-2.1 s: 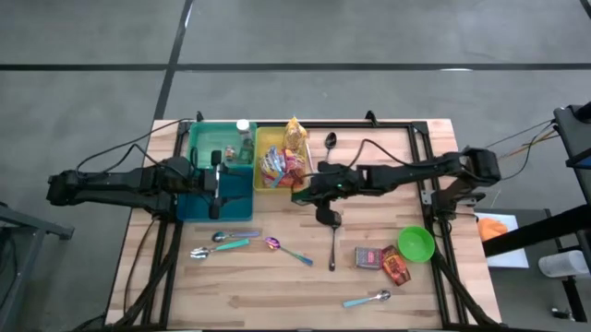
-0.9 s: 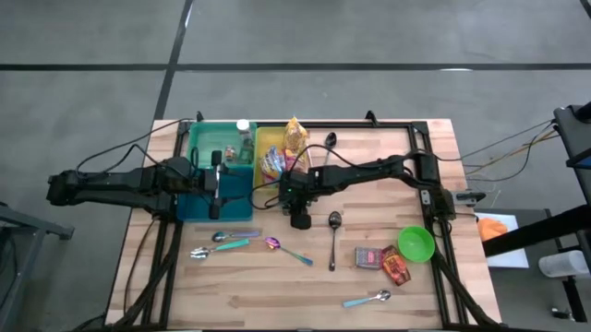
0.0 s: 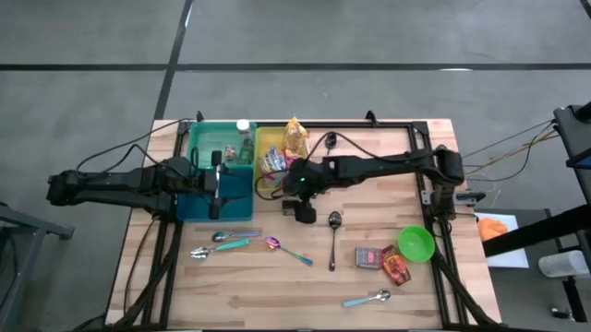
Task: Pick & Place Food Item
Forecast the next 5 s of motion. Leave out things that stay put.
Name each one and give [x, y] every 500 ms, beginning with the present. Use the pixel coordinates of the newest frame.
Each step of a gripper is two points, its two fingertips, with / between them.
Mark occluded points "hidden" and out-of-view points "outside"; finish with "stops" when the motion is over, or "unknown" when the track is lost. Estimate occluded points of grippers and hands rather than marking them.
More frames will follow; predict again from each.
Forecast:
robot's left gripper: [247, 177]/[247, 196] [247, 178]/[246, 197] [247, 179]/[246, 198] [247, 179]/[246, 198] [247, 179]/[246, 198] [247, 179]/[246, 198] [247, 179]/[246, 198] [247, 181]/[246, 199] [261, 187]/[261, 205] [281, 193]/[282, 211] [293, 198]/[294, 215]
robot's right gripper: [288, 207]/[288, 193] [303, 201]/[302, 186] [343, 191]/[344, 175] [364, 191]/[365, 175] stops

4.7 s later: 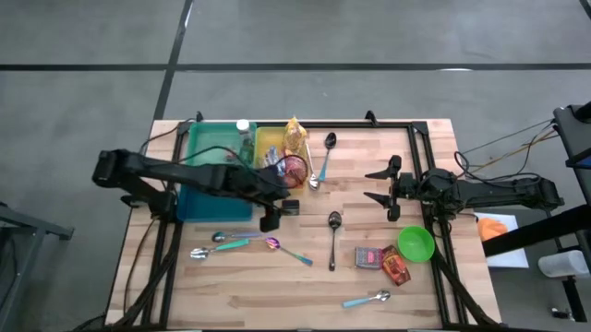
small black tin: [291, 207] [291, 207] [291, 207] [291, 207] [291, 207] [291, 207] [292, 207] [293, 200] [263, 174] hidden hidden
robot's left gripper: [290, 195]/[291, 212] [291, 200]/[293, 216] [290, 196]/[292, 213] [288, 196]/[290, 212] [289, 198]/[290, 210] [289, 200]/[290, 208] [290, 200]/[290, 208] [291, 195]/[292, 203] [260, 166]/[265, 172] [221, 141]/[229, 143] [203, 140]/[211, 140]

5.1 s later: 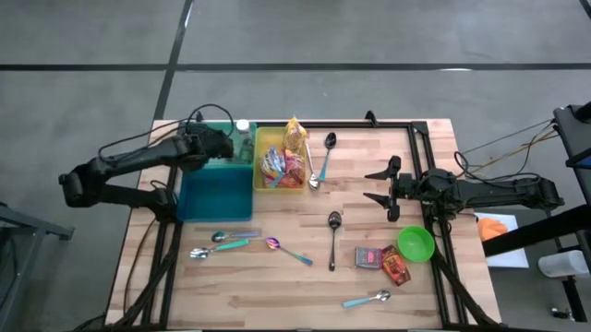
robot's left gripper: [203, 141]/[211, 141] [205, 148]/[213, 148] [206, 149]/[214, 149] [205, 148]/[219, 149] [208, 143]/[225, 144] [230, 136]/[246, 141] [264, 159]/[274, 175] [268, 202]/[270, 225] stops

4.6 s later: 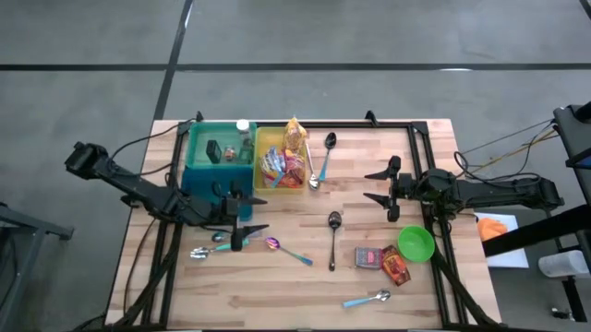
robot's right gripper: [364, 193]/[364, 178] [364, 193]/[364, 178] [364, 193]/[364, 178] [362, 195]/[363, 180] [365, 207]/[366, 193] [375, 225]/[379, 210] [376, 235]/[385, 218] [371, 246]/[381, 223] [371, 257]/[376, 231] [375, 263]/[378, 238] [374, 267]/[377, 242]

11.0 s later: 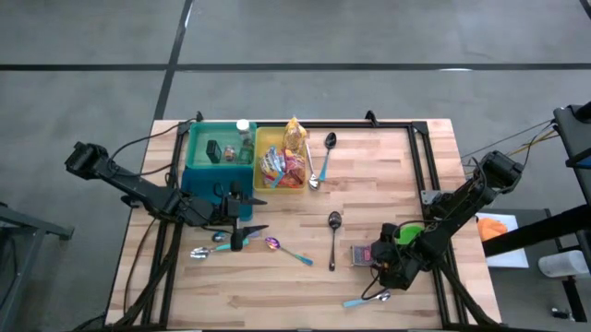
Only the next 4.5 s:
gray box with pink label: [365, 256] [365, 256] [365, 256] [364, 256] [364, 255] [356, 237] [337, 205] [315, 176] [293, 172] [283, 188]
robot's right gripper: [371, 265]/[372, 247] [371, 265]/[372, 247] [371, 266]/[372, 247] [371, 266]/[372, 247] [370, 264]/[371, 245] [361, 247]/[364, 228] [341, 216]/[346, 198] [317, 187]/[322, 170] [296, 184]/[299, 167] [287, 200]/[289, 184]

